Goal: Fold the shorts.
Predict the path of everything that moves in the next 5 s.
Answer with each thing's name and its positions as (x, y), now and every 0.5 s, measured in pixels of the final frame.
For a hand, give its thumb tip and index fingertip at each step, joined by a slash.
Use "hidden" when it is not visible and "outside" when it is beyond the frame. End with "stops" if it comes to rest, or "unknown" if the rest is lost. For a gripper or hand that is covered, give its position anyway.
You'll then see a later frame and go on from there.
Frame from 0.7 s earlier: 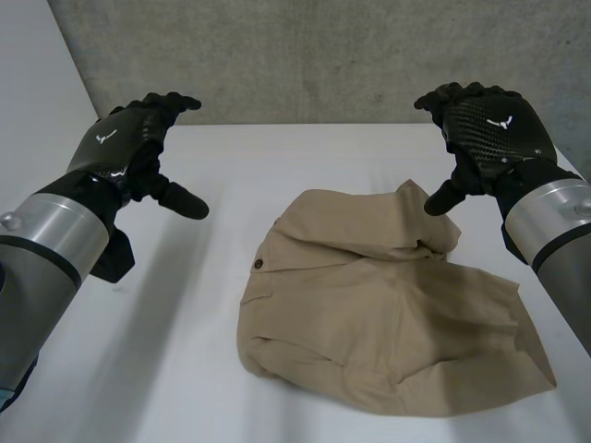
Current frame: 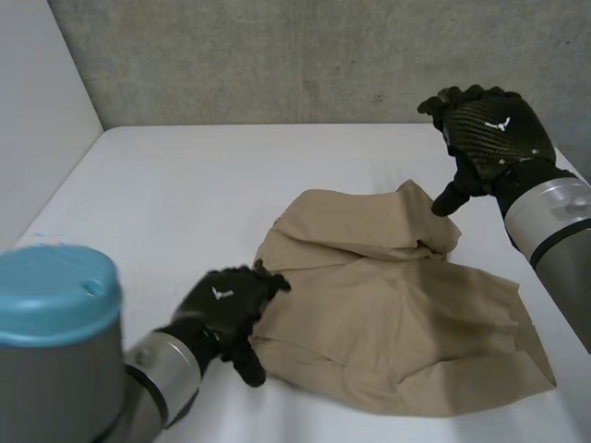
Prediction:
khaki shorts: (384, 306) (271, 247) (160, 198) (143, 289) (143, 289) (143, 289) (143, 289) (143, 289) (143, 274) (249, 262) (324, 267)
left robot hand: (258, 381)/(288, 287) (253, 234)/(282, 155) (262, 114)/(292, 48) (329, 313)/(366, 244) (224, 282)/(248, 223) (119, 250)/(129, 202) (115, 188)/(118, 133) (127, 203)/(131, 143) (106, 211)/(111, 179) (280, 259)/(306, 219) (318, 268)/(353, 196)
right robot hand: (437, 211)/(420, 110) (449, 213)/(433, 115) (461, 215)/(447, 119) (466, 221)/(452, 126) (456, 234)/(437, 143) (445, 248)/(422, 160) (442, 252)/(418, 165) (441, 255)/(418, 169) (440, 260)/(415, 176) (471, 235)/(453, 149) (480, 232)/(461, 145)

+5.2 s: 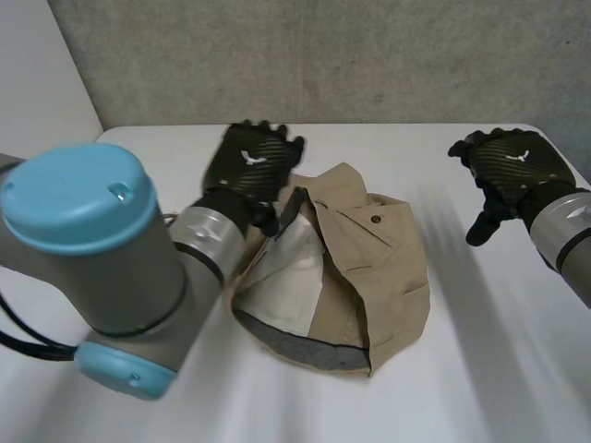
khaki shorts: (327, 270) (327, 270) (327, 270) (325, 266) (313, 267) (300, 268) (295, 281) (293, 291) (292, 301) (289, 304) (288, 294)
left robot hand: (271, 231)/(301, 146) (206, 251)/(218, 182) (144, 271)/(151, 208) (146, 271)/(154, 198) (150, 229)/(160, 173) (155, 188)/(165, 148) (163, 164)/(174, 143) (202, 175)/(213, 152) (242, 185)/(252, 160) (245, 186)/(255, 163) (222, 183)/(232, 162)
right robot hand: (472, 241)/(451, 153) (396, 266)/(358, 169) (240, 327)/(202, 245) (233, 280)/(204, 222) (312, 265)/(287, 207) (392, 250)/(371, 191) (444, 280)/(416, 182) (392, 317)/(355, 219) (340, 354)/(294, 256) (254, 388)/(210, 322) (213, 373)/(174, 334)

